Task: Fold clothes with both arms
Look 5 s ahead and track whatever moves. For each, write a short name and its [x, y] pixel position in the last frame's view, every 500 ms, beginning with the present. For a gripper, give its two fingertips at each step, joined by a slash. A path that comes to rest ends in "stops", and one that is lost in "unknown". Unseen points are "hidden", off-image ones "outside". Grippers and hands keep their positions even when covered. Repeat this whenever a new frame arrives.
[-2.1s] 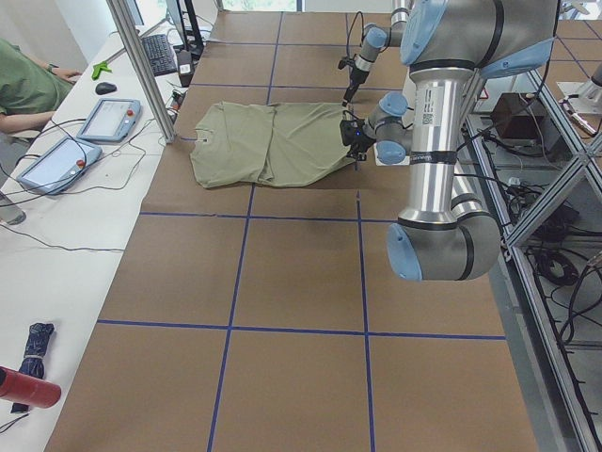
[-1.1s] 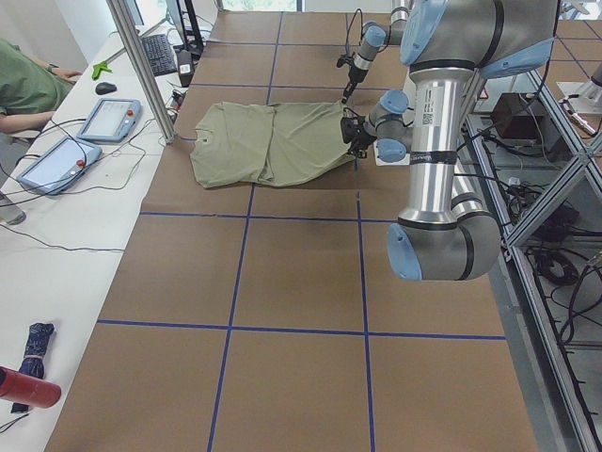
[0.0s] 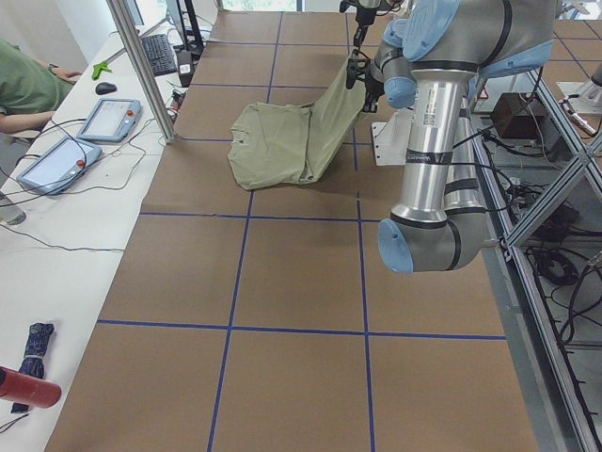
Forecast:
olive green shirt: [290, 137] [281, 143] [275, 146] [273, 145] stops
robot's left gripper: [363, 111]/[363, 111] [311, 125]/[311, 124] [270, 139]/[270, 138] [245, 159]/[245, 159] [230, 169]/[231, 169] [228, 172]/[228, 172] [230, 171]/[234, 164] [261, 180]/[269, 163] [290, 187]/[293, 170] [298, 189]/[299, 178] [302, 184]/[302, 179]
robot's right gripper: [355, 56]/[355, 56] [323, 63]/[324, 62] [286, 75]/[286, 75] [258, 87]/[258, 86] [246, 90]/[247, 90] [247, 92]/[247, 92] [248, 98]/[253, 89] [253, 92]/[258, 81] stops

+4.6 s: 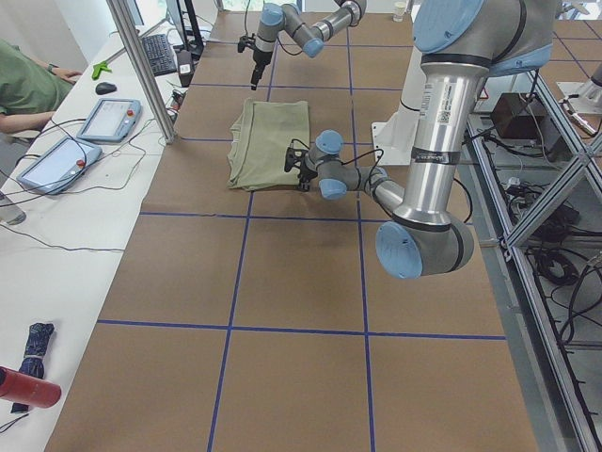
olive green shirt: [269, 145] [270, 145] [267, 148] [257, 155] [248, 162] [239, 167] [230, 172] stops
robot's left gripper: [298, 189]/[300, 178] [302, 182]/[302, 180] [303, 183]/[304, 182] [264, 199]/[264, 198] [199, 200]/[199, 200] [178, 194]/[182, 191] [201, 184]/[214, 167] [216, 179]/[228, 162] stops
robot's right gripper: [254, 91]/[259, 80] [254, 91]/[259, 80] [255, 92]/[260, 81] [256, 93]/[261, 82] [256, 92]/[261, 82] [259, 97]/[265, 87] [246, 114]/[255, 108] [244, 130]/[251, 124] [246, 136]/[252, 131] stops

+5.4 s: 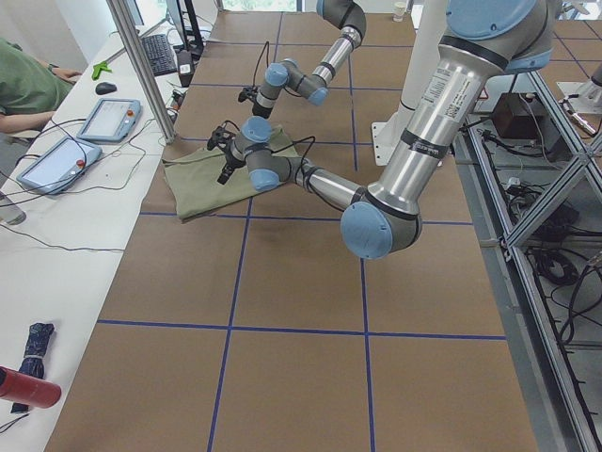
olive green shirt: [228, 173] [245, 162] [262, 151] [272, 144] [275, 141] stops
robot's right gripper: [250, 138]/[252, 136] [256, 131]/[256, 131] [285, 118]/[285, 118] [308, 111]/[308, 111] [308, 112]/[310, 104] [316, 115]/[317, 101] [336, 121]/[333, 110] [337, 121]/[334, 113] [334, 119]/[332, 114] [333, 116]/[333, 116] [331, 110]/[331, 110]

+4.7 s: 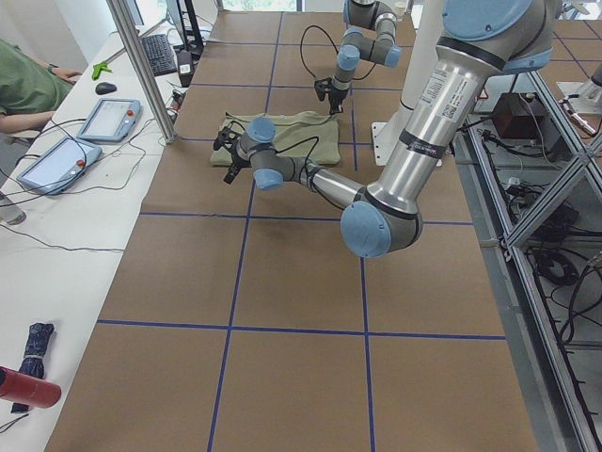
robot's left gripper: [227, 180]/[238, 162] [227, 180]/[238, 162] [228, 181]/[239, 162] [230, 176]/[241, 158] [257, 160]/[265, 139] [299, 147]/[301, 125] [323, 150]/[320, 130] [334, 159]/[328, 140] [335, 165]/[330, 147] stops
robot's right gripper: [332, 115]/[332, 115] [333, 107]/[333, 107] [341, 109]/[341, 109] [335, 113]/[336, 105] [320, 99]/[321, 90] [316, 89]/[319, 84] [314, 85]/[318, 82] stops

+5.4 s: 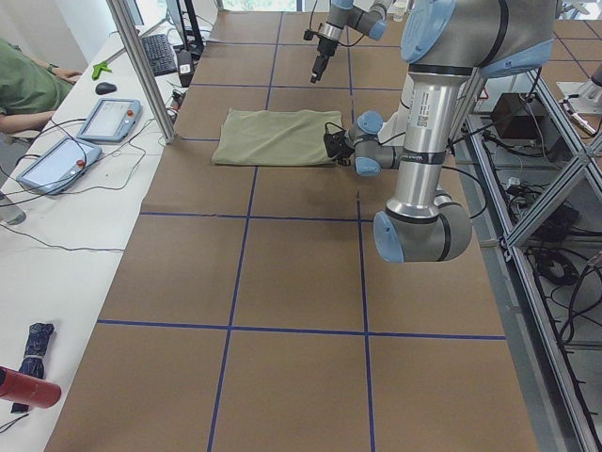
olive green shirt: [279, 138] [279, 138] [279, 138] [279, 137] [279, 137] [278, 137] [278, 137] [279, 137] [290, 133] [291, 135] [289, 139]
robot's left gripper: [335, 162]/[333, 154] [334, 159]/[333, 156] [334, 156]/[334, 155] [334, 154]/[334, 153] [334, 153]/[334, 152] [334, 153]/[334, 152] [334, 153]/[334, 152] [335, 152]/[334, 151] [344, 127]/[343, 126] [351, 115]/[351, 114] [318, 121]/[318, 120]
robot's right gripper: [312, 84]/[317, 82] [312, 85]/[317, 82] [312, 91]/[320, 89] [322, 109]/[331, 106] [327, 121]/[336, 116] [326, 125]/[335, 120] [328, 125]/[334, 121] [330, 122]/[330, 122] [336, 100]/[337, 100] [341, 89]/[342, 88] [322, 93]/[323, 93]

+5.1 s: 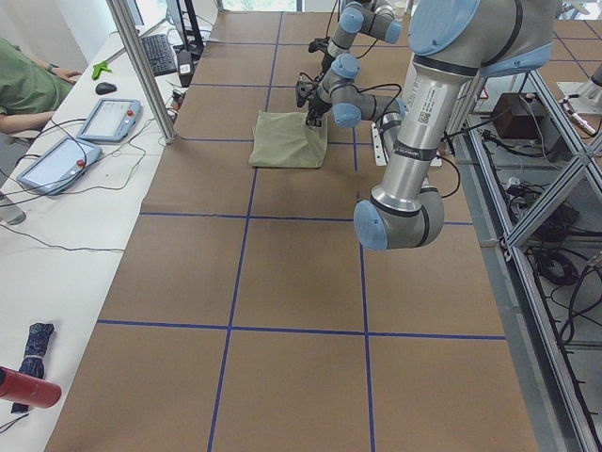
robot's left gripper: [308, 123]/[308, 122] [281, 133]/[281, 132] [268, 144]/[268, 143] [266, 148]/[266, 147] [266, 148]/[266, 147] [266, 149]/[266, 145] [260, 153]/[267, 135] stops
robot's right gripper: [318, 95]/[318, 95] [298, 106]/[298, 105] [285, 109]/[286, 109] [276, 116]/[277, 116] [275, 116]/[275, 115] [272, 115]/[275, 113] [279, 115]/[288, 105] [293, 128]/[299, 115] [279, 126]/[286, 112] [253, 111]/[261, 97] [243, 105]/[249, 92]

